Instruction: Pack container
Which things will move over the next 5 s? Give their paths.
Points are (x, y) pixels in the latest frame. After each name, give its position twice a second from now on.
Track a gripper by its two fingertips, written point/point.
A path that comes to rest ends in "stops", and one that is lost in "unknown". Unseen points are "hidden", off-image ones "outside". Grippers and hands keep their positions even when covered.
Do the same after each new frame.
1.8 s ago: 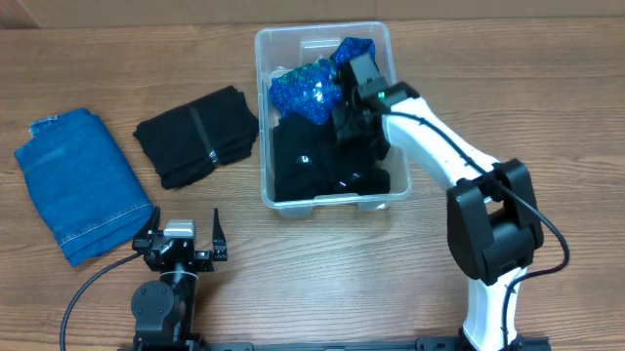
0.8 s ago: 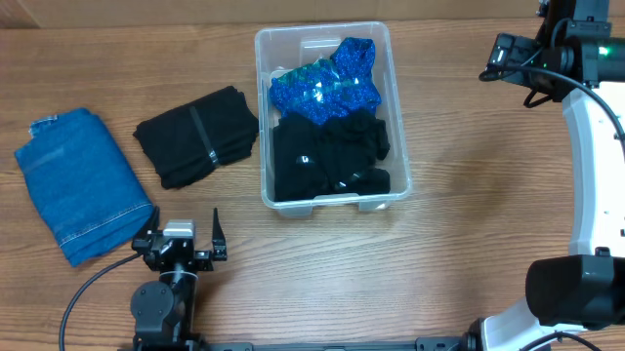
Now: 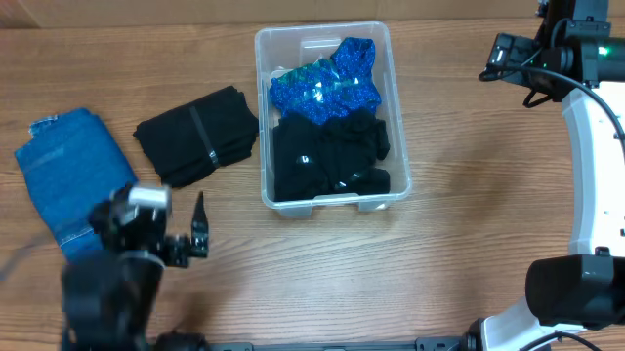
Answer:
folded black garment with tape band: (197, 137) (197, 137) (197, 137) (199, 136) (196, 129) (182, 96) (244, 77) (327, 74) (342, 103) (337, 122) (337, 139)
robot's left gripper: (133, 186)/(200, 194) (153, 142)/(203, 160) (184, 134)/(212, 157) (190, 146)/(213, 167) (196, 154)/(197, 155) (165, 102)/(167, 103) (240, 39)/(242, 40) (309, 61)/(311, 63) (309, 96)/(310, 98) (310, 107)/(312, 109) (318, 136)/(320, 138)

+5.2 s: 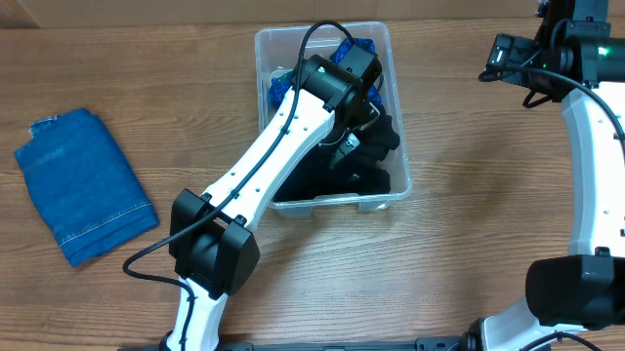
folded black garment with tape band: (339, 148) (337, 156) (335, 156) stops
robot's left gripper: (323, 150)/(325, 153) (325, 163)/(332, 170) (341, 140)/(342, 140) (328, 154)/(331, 156) (304, 162)/(307, 163) (313, 162)/(313, 162) (358, 115)/(360, 116) (366, 142)/(368, 142) (199, 107)/(207, 106) (92, 202)/(109, 191) (5, 247)/(43, 205)

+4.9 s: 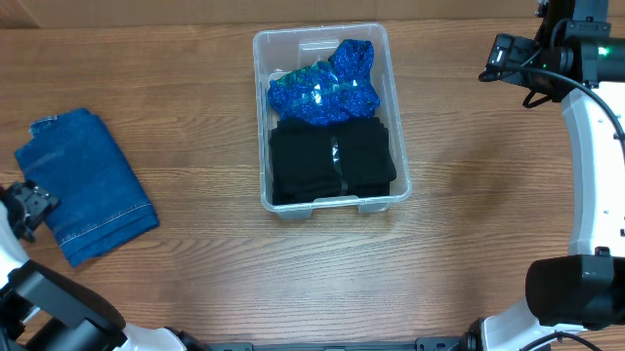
folded blue jeans: (85, 185) (85, 185) (85, 185) (85, 185) (85, 185) (85, 185) (88, 183) (108, 114) (245, 51) (326, 56) (343, 69)
robot's left gripper: (13, 246)/(47, 209) (19, 232)/(55, 194) (36, 221)/(65, 186) (45, 219)/(73, 187) (50, 216)/(62, 186) (62, 208)/(74, 180) (73, 194)/(74, 192) (98, 119)/(100, 115) (217, 8)/(222, 6) (325, 40)/(329, 37) (331, 65)/(337, 61)

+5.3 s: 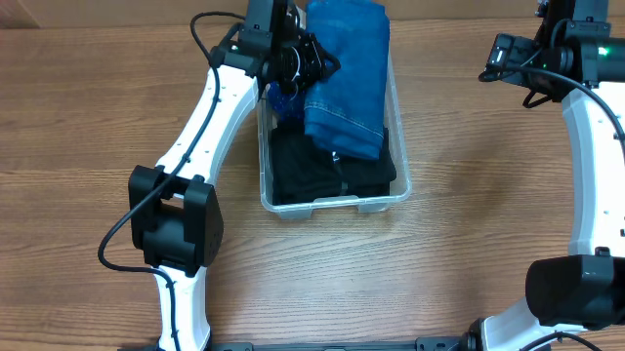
folded blue jeans: (347, 76) (343, 110) (341, 114) (324, 120) (312, 124) stops
robot's left gripper: (330, 71)/(336, 67) (325, 97)/(331, 93) (280, 102)/(323, 95) (269, 93)/(315, 86) (282, 101)/(303, 98) (269, 101)/(313, 96) (280, 103)/(284, 103) (264, 143)/(264, 143) (255, 152)/(255, 152) (288, 148)/(288, 148) (266, 140)/(266, 140)

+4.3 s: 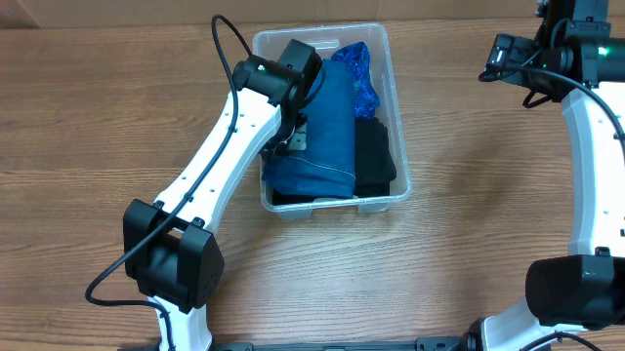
robot's left gripper: (276, 149)/(276, 149) (281, 153)/(281, 153) (279, 104)/(280, 104) (294, 154)/(294, 154) (294, 147)/(297, 147) (287, 177)/(287, 177) (191, 92)/(250, 89) (148, 92)/(207, 82) stops
robot's right gripper: (495, 63)/(551, 76) (495, 63)/(551, 76) (495, 63)/(551, 76) (495, 63)/(551, 76) (495, 63)/(551, 76) (495, 63)/(551, 76) (495, 64)/(551, 76) (495, 64)/(551, 76) (468, 53)/(534, 59) (615, 187)/outside (532, 227)/(607, 225)

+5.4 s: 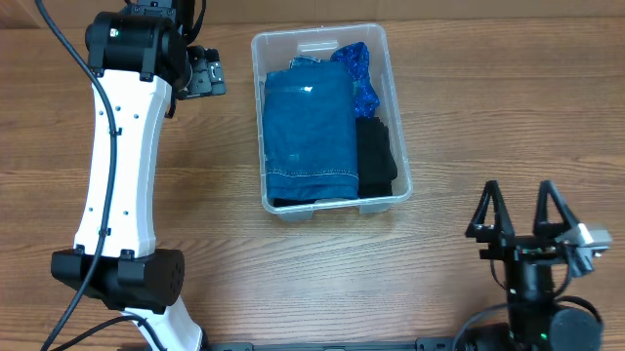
robot's left gripper: (147, 92)/(206, 82) (147, 92)/(206, 82) (147, 92)/(205, 82) (147, 92)/(205, 82) (155, 91)/(214, 83) (200, 107)/(266, 108) (196, 168)/(251, 162) (190, 207)/(236, 201) (175, 210)/(225, 208) (164, 208)/(216, 205) (164, 208)/(216, 205)
robot's right gripper: (490, 180)/(542, 181) (466, 185)/(509, 187) (449, 194)/(496, 196) stops

